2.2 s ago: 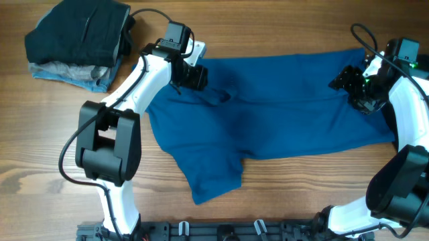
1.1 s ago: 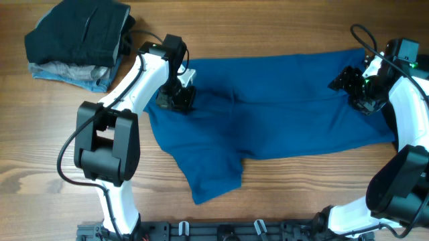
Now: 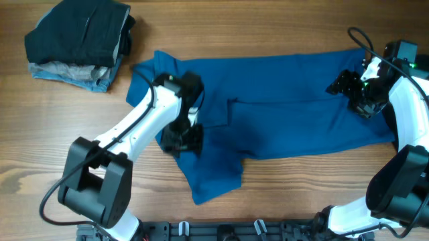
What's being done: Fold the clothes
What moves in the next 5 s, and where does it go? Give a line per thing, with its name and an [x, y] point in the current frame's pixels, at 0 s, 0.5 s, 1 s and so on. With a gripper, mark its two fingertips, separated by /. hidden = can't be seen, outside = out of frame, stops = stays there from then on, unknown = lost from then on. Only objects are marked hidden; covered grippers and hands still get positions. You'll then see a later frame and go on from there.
blue shirt: [253, 110] [253, 110] [253, 110] [253, 109] [253, 109] [249, 111] [250, 101] [253, 96] stops
robot's left gripper: [181, 155]/[199, 155] [182, 187]/[205, 183] [194, 191]/[194, 191] [185, 172]/[186, 172] [185, 171]/[186, 171] [176, 155]/[176, 155] [176, 116]/[176, 116] [173, 98]/[173, 98] [159, 87]/[159, 87] [161, 95]/[162, 94] [157, 91]/[158, 91]
robot's right gripper: [327, 90]/[347, 106] [327, 90]/[347, 106] [359, 92]/[375, 113] [376, 123]/[388, 144] [378, 144]/[378, 145] [396, 134]/[397, 135] [392, 123]/[394, 125] [369, 91]/[370, 93] [370, 88]/[372, 92] [364, 74]/[364, 74] [363, 75]/[363, 75]

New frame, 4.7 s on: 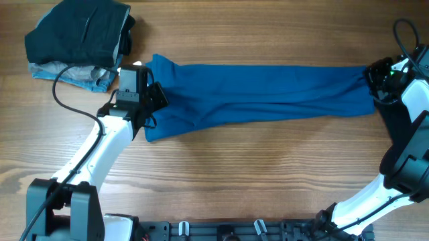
robot's left gripper: [157, 93]/[158, 93] [158, 90]/[158, 90] [149, 86]/[161, 81] [139, 103]/[160, 97] [162, 101]/[162, 101] [170, 74]/[170, 74] [179, 63]/[179, 63] [189, 61]/[189, 61] [192, 56]/[192, 56] [159, 76]/[183, 66] [142, 120]/[167, 107]
robot's right gripper: [364, 72]/[364, 73] [362, 81]/[362, 81] [364, 73]/[366, 82] [353, 77]/[360, 92] [347, 85]/[355, 99] [347, 85]/[355, 99] [347, 85]/[355, 99] [347, 85]/[355, 100] [347, 85]/[355, 100] [346, 87]/[354, 102] [343, 93]/[355, 109]

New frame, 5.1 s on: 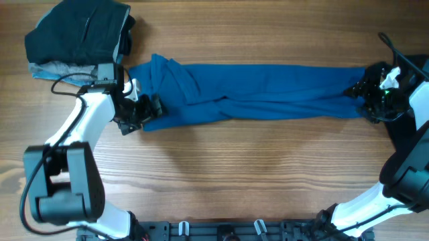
blue shirt: [244, 93] [244, 93] [227, 99] [223, 103] [221, 109] stops
robot's left gripper: [141, 125]/[167, 112] [143, 123]/[143, 123] [120, 125]/[120, 125] [117, 126]/[117, 126] [109, 124]/[109, 124] stops
robot's right gripper: [343, 93]/[356, 109] [343, 101]/[359, 118] [332, 110]/[349, 125] [334, 126]/[335, 126] [338, 125]/[348, 133] [330, 124]/[330, 124] [310, 96]/[310, 97] [312, 115]/[321, 123] [328, 117]/[340, 126] [336, 130]/[347, 139] [353, 132]/[354, 133]

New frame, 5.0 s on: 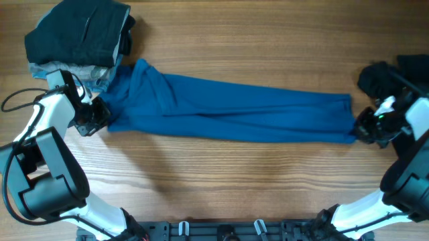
blue shirt: [224, 109] [224, 111] [223, 111] [228, 111] [220, 106] [208, 106] [208, 107] [208, 107] [208, 107] [208, 106] [231, 105]
robot's left gripper: [109, 122]/[109, 122] [100, 127]/[118, 114] [86, 109]/[106, 93] [93, 105]/[108, 93] stops
robot's right gripper: [353, 132]/[354, 133] [354, 115]/[374, 136] [326, 112]/[336, 120] [346, 115]/[347, 116] [296, 86]/[297, 87] [245, 99]/[249, 100] [255, 92]/[271, 94] [234, 120]/[249, 112] [250, 104]/[250, 104] [256, 93]/[257, 93] [338, 85]/[339, 86]

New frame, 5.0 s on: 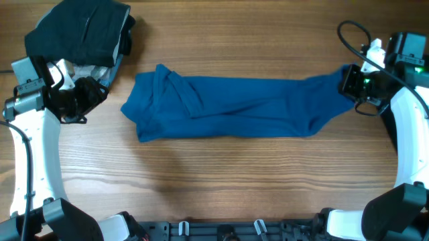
blue shirt: [231, 105] [220, 106] [215, 106] [214, 106] [214, 106] [214, 106] [217, 106] [219, 103] [215, 96] [236, 103] [242, 106]
robot's left gripper: [92, 103]/[107, 91] [92, 103]/[107, 91] [92, 103]/[107, 91] [92, 103]/[107, 91] [91, 104]/[108, 90] [118, 107]/[147, 98] [133, 120]/[158, 111] [169, 108]/[179, 105] [159, 83]/[160, 83] [220, 86]/[222, 86] [254, 103]/[274, 114]
robot's right gripper: [338, 85]/[339, 86] [304, 86]/[305, 87] [241, 94]/[253, 95] [281, 95]/[281, 95] [236, 86]/[236, 86] [272, 110]/[272, 110] [271, 119]/[271, 119] [271, 118]/[271, 118] [281, 114]/[281, 115] [311, 112]/[311, 112] [306, 109]/[309, 111]

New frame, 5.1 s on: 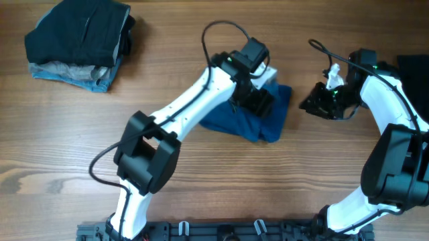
robot's left gripper: [248, 101]/[268, 111] [192, 64]/[217, 70] [187, 65]/[213, 70] [185, 69]/[213, 74] [196, 91]/[214, 93] [210, 108]/[222, 110] [211, 107]/[223, 110] [210, 108]/[223, 110] [210, 108]/[222, 110] [209, 107]/[223, 110] [206, 107]/[225, 108]
robot's right gripper: [298, 105]/[306, 110] [259, 108]/[273, 112] [257, 108]/[257, 108] [279, 113]/[291, 116] [276, 91]/[291, 95] [269, 92]/[277, 96] [286, 85]/[286, 85] [270, 89]/[279, 93] [277, 85]/[278, 86] [294, 88]/[295, 88] [293, 83]/[293, 83]

